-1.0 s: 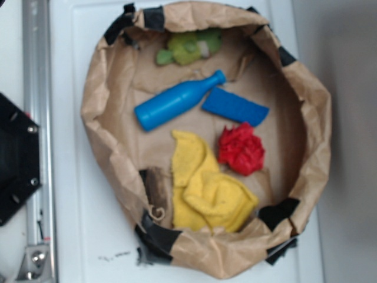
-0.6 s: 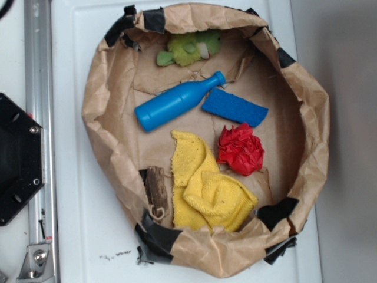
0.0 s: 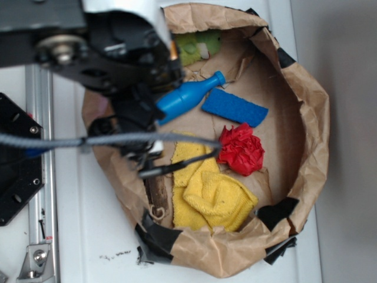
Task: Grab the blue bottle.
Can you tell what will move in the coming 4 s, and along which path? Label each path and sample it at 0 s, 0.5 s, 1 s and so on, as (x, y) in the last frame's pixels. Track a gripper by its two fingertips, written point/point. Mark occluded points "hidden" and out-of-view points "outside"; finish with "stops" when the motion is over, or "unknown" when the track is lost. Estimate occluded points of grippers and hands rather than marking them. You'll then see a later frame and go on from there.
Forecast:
blue plastic bottle: (176, 102) (175, 102) (171, 104) (170, 105) (170, 106) (169, 103) (171, 97) (174, 63) (203, 69)
black robot gripper: (152, 136)/(141, 59) (185, 132)/(177, 64) (192, 127)/(182, 65) (188, 121)/(183, 65) (177, 113)/(183, 62) (176, 116)/(179, 74) (180, 110)/(176, 79) (187, 77)/(182, 46) (218, 90)/(212, 47)

